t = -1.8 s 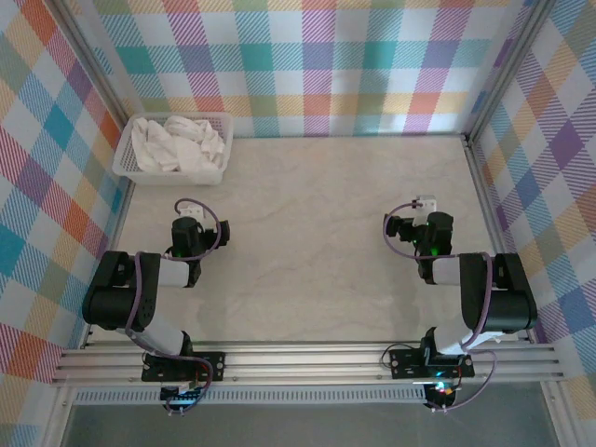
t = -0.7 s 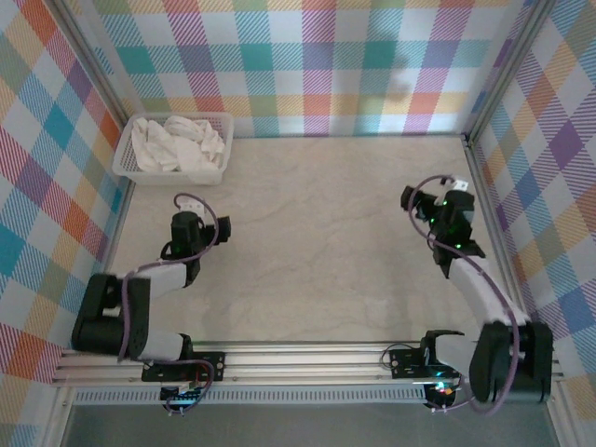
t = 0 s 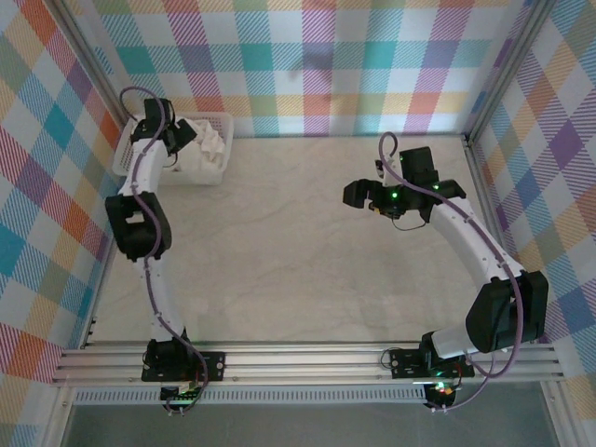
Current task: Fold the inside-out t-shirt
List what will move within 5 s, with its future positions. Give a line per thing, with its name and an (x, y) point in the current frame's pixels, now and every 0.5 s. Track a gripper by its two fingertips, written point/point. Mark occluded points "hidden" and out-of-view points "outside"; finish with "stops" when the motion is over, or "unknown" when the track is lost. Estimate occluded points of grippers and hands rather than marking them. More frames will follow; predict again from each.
white t-shirt: (177, 147) (177, 147) (241, 187) (306, 228) (319, 236) (319, 236) (311, 227) (296, 211) (282, 211) (277, 223) (277, 223)
robot's left gripper: (163, 153)/(186, 134) (188, 143)/(188, 143) (211, 35)/(212, 34) (239, 161)/(260, 154) (230, 214)/(253, 207) (230, 219)/(246, 212) (261, 154)/(261, 154) (248, 136)/(248, 136) (222, 106)/(222, 106) (248, 128)/(248, 128) (243, 130)/(244, 130)
robot's right gripper: (344, 199)/(368, 206) (344, 201)/(369, 208) (350, 191)/(376, 197) (368, 197)/(397, 205) (325, 218)/(352, 223) (298, 216)/(325, 217) (310, 214)/(335, 206) (316, 225)/(321, 224) (379, 185)/(391, 187) (297, 227)/(314, 219) (290, 280)/(295, 275)

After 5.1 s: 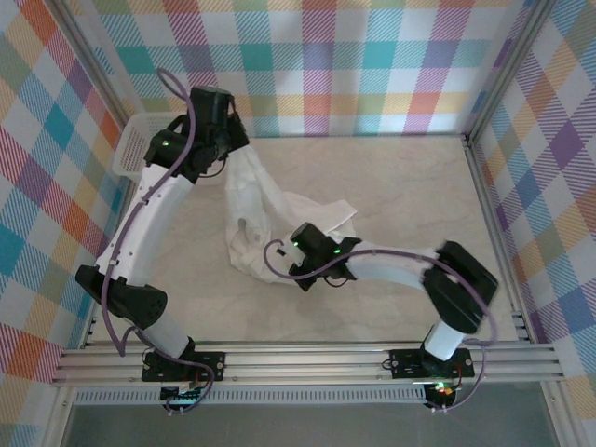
white t-shirt: (277, 223) (286, 179) (305, 189) (329, 223) (342, 246) (343, 247) (342, 237) stops
robot's left gripper: (230, 131)/(231, 130) (139, 92)/(139, 92) (96, 99)/(97, 99) (218, 138)/(229, 126) (226, 151)/(252, 138) (234, 188)/(264, 186) (235, 188)/(266, 188) (279, 225)/(304, 233) (299, 277)/(315, 305) (294, 271)/(307, 303) (315, 281)/(326, 311)
robot's right gripper: (295, 271)/(295, 271) (398, 143)/(398, 143) (501, 130)/(501, 130) (412, 147)/(418, 149) (354, 190)/(376, 187) (339, 214)/(342, 212) (352, 108)/(366, 104) (367, 194)/(389, 200) (369, 297)/(393, 309) (371, 305)/(379, 308) (373, 306)/(373, 306)

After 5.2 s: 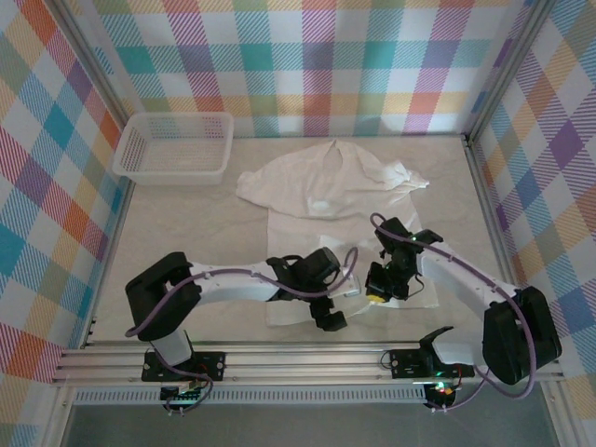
white t-shirt: (340, 232) (339, 231) (339, 226) (341, 220) (345, 208) (345, 196) (348, 191) (343, 194) (332, 201) (325, 218) (322, 240)
robot's left gripper: (335, 289)/(343, 321) (342, 275)/(354, 296) (353, 253)/(353, 254) (354, 226)/(354, 226) (363, 194)/(364, 194) (381, 156)/(381, 156) (405, 169)/(405, 170) (394, 174)/(394, 175) (326, 125)/(327, 126) (263, 219)/(264, 219) (273, 185)/(297, 177)
robot's right gripper: (371, 298)/(371, 298) (373, 291)/(373, 291) (360, 267)/(374, 266) (339, 260)/(339, 260) (361, 188)/(361, 188) (332, 196)/(332, 196) (321, 205)/(321, 205) (314, 242)/(336, 239) (327, 264)/(327, 264) (339, 190)/(339, 190) (330, 187)/(331, 187)

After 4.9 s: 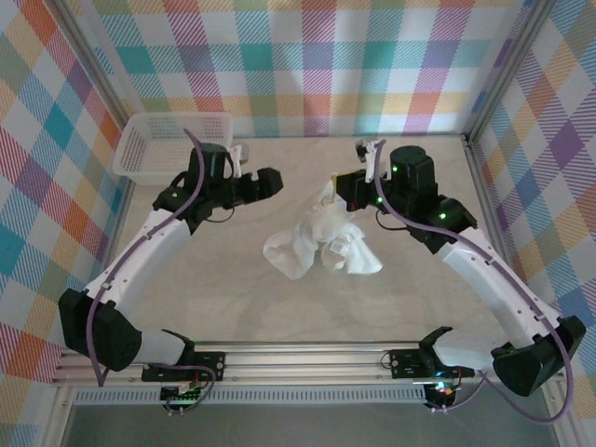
white t-shirt: (322, 237) (322, 252) (319, 255) (333, 246) (331, 245) (320, 244) (315, 245) (315, 245) (313, 243) stops
robot's left gripper: (259, 190)/(282, 183) (280, 229)/(307, 223) (288, 246)/(310, 242) (320, 237)/(320, 237) (313, 217)/(314, 217) (301, 220)/(301, 220) (258, 225)/(271, 223) (283, 227)/(300, 235) (296, 204)/(296, 204) (292, 196)/(292, 196) (292, 186)/(292, 186)
robot's right gripper: (334, 179)/(335, 179) (325, 288)/(330, 286) (324, 249)/(341, 246) (357, 240)/(358, 240) (351, 227)/(372, 223) (321, 224)/(322, 224) (316, 213)/(316, 213) (313, 215)/(313, 215) (340, 202)/(340, 202) (314, 223)/(325, 221) (281, 212)/(297, 215)

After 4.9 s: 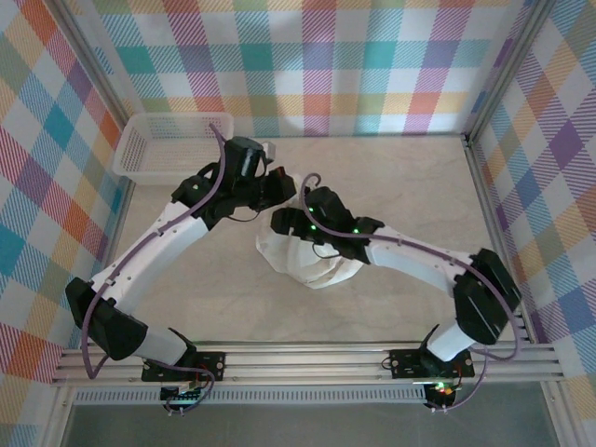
white t-shirt: (309, 240) (313, 240) (315, 239) (314, 239) (310, 242) (306, 244) (307, 247) (308, 251) stops
robot's left gripper: (294, 189)/(294, 189) (263, 178)/(264, 178) (260, 207)/(271, 206) (307, 229)/(315, 232) (298, 198)/(298, 198) (292, 189)/(292, 189) (282, 182)/(283, 182) (277, 190)/(277, 190) (261, 240)/(261, 240) (248, 234)/(248, 234) (236, 236)/(246, 234)
robot's right gripper: (276, 219)/(299, 224) (294, 214)/(295, 214) (314, 216)/(314, 216) (313, 215)/(313, 215) (331, 210)/(333, 211) (326, 219)/(340, 214) (297, 216)/(297, 216) (325, 241)/(332, 240) (291, 230)/(303, 226) (286, 237)/(287, 237) (295, 226)/(295, 226)

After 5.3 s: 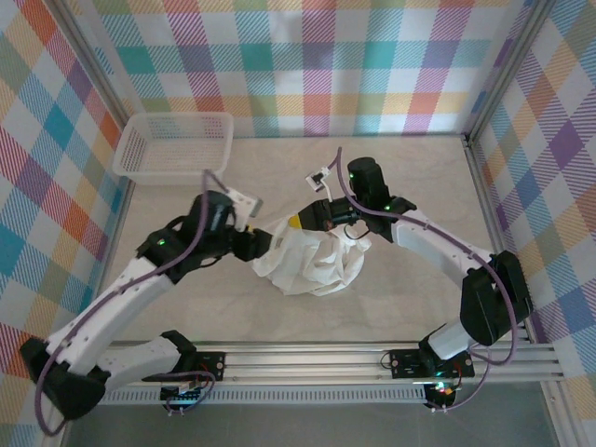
robot's left gripper: (251, 229)/(269, 238) (274, 224)/(274, 224) (287, 208)/(287, 208) (290, 204)/(290, 204) (277, 194)/(279, 192) (257, 203)/(268, 207) (283, 259)/(284, 259) (273, 267)/(276, 266) (299, 272)/(312, 275) (297, 269)/(309, 276) (298, 268)/(298, 268)
robot's right gripper: (291, 223)/(291, 223) (298, 221)/(298, 221) (315, 220)/(326, 219) (291, 230)/(304, 219) (298, 220)/(298, 219) (302, 225)/(302, 225) (306, 240)/(306, 240) (328, 295)/(342, 293) (329, 271)/(343, 268) stops

